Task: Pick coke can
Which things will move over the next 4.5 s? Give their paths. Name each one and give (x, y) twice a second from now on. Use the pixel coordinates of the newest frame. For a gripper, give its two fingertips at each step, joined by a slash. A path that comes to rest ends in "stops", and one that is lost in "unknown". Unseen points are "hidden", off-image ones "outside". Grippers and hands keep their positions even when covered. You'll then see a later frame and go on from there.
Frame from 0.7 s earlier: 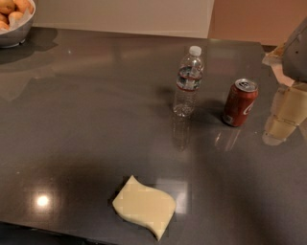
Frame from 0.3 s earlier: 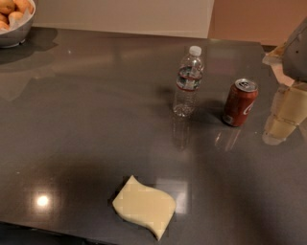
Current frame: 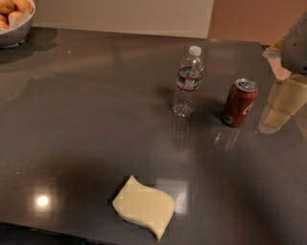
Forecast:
red coke can: (240, 102) (240, 102) (240, 102) (240, 102) (240, 102) (240, 102) (238, 102) (234, 101) (229, 95) (223, 92)
robot gripper: (266, 130)/(265, 54) (258, 123)/(265, 55) (251, 119)/(264, 60) (245, 118)/(263, 65) (242, 120)/(260, 72) (235, 117)/(248, 81) (230, 111)/(240, 86) (227, 105)/(235, 86) (223, 100)/(230, 79) (218, 96)/(224, 75)

